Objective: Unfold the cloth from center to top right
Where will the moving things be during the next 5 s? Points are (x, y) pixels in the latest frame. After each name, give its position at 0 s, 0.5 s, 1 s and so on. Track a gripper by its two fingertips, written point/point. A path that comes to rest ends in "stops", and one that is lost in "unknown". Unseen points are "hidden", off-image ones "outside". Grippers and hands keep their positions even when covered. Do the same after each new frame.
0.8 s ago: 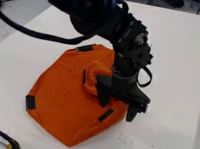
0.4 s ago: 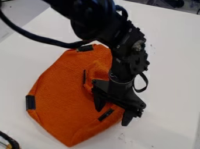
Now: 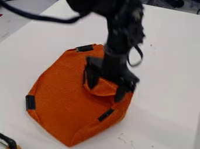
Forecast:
orange cloth: (79, 95) (79, 95) (78, 95) (77, 94) (77, 94) (77, 94) (77, 95) (78, 95) (84, 93) (89, 91) (102, 90)
black robot gripper: (91, 89)/(117, 102) (77, 74)/(98, 83) (74, 76)/(88, 83) (78, 79)/(84, 82) (79, 77)/(84, 79) (77, 75)/(88, 81) (77, 75)/(95, 85) (84, 78)/(97, 86) (101, 72)/(111, 77) (118, 66)/(124, 69) (140, 72)/(144, 73)

